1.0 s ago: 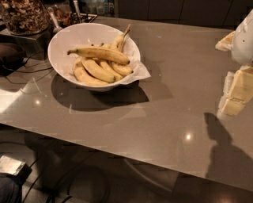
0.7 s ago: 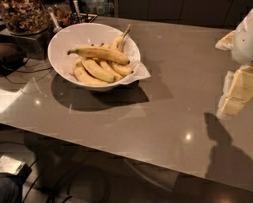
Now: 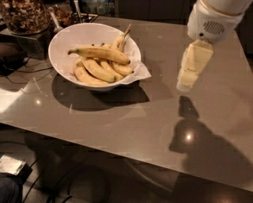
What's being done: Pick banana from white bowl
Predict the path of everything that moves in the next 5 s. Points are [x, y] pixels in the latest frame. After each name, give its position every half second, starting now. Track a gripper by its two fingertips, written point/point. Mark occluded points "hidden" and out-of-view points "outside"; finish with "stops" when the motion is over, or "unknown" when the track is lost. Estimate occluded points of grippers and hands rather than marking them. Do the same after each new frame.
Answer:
robot gripper: [183, 90]/[181, 84] [152, 73]/[152, 66] [139, 69]/[140, 61] [126, 65]/[129, 55] [117, 60]/[122, 51] [112, 58]/[118, 49] [108, 60]/[115, 50] [106, 62]/[113, 50] [106, 64]/[112, 51] [107, 58]/[111, 50] [106, 56]/[109, 49]

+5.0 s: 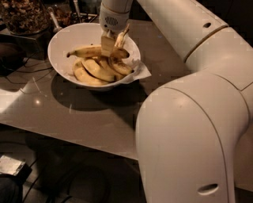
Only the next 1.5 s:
yellow banana: [99, 52] [101, 53] [104, 54] [105, 54]
robot gripper: [106, 56]/[109, 49] [109, 57]/[112, 50] [112, 57]/[116, 50] [115, 58]/[118, 51]

